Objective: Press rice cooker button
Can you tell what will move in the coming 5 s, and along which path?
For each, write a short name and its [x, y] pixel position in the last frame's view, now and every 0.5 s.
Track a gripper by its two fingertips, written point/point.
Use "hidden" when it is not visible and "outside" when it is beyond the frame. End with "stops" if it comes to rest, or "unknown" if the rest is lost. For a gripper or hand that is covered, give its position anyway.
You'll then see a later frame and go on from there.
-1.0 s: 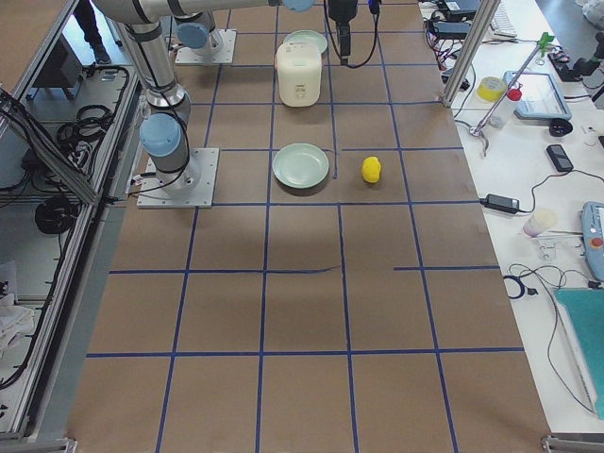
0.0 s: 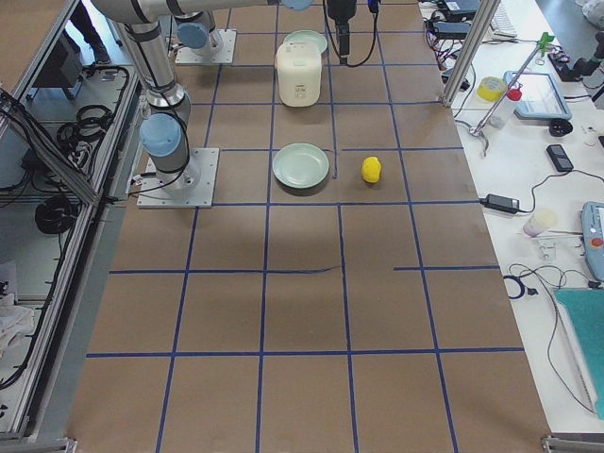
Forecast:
cream rice cooker lid: [298, 55] [298, 55] [298, 55] [298, 55] [298, 55] [298, 55] [298, 55] [298, 54] [298, 52] [298, 44] [298, 34]
black robot gripper: [343, 65]/[343, 63] [342, 64]/[342, 63] [336, 61]/[336, 59] [330, 58]/[330, 56] [318, 59]/[318, 57] [306, 61]/[306, 59] [303, 64]/[303, 62] [303, 64]/[303, 62] [304, 62]/[304, 60] [316, 62]/[316, 61] [330, 64]/[330, 62]

